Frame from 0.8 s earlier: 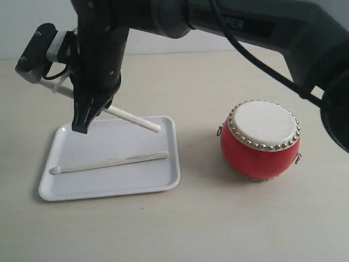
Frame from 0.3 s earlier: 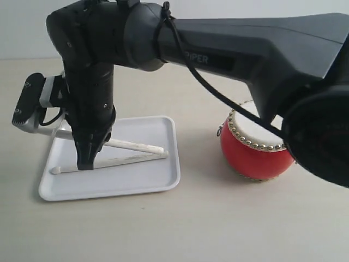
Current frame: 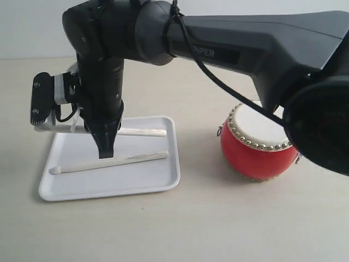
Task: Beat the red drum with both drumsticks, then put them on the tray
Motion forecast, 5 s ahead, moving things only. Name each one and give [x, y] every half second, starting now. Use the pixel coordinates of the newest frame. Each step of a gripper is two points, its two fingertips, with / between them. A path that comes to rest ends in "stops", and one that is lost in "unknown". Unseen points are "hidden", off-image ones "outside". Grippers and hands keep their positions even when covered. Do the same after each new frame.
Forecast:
white wooden drumstick: [101, 130] [106, 134] [111, 138] [111, 136] stops
robot's right gripper: [101, 142]/[101, 134] [104, 144]/[103, 137] [110, 146]/[109, 139] [108, 151]/[107, 137] [111, 125]/[112, 125] [150, 72]/[150, 72] [234, 105]/[234, 104] [238, 112]/[238, 112] stops

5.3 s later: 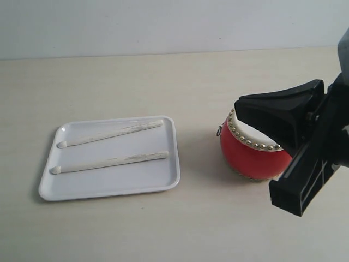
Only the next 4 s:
robot's right gripper: [238, 111]/[238, 111] [274, 78]/[275, 78] outside outside outside outside outside outside outside

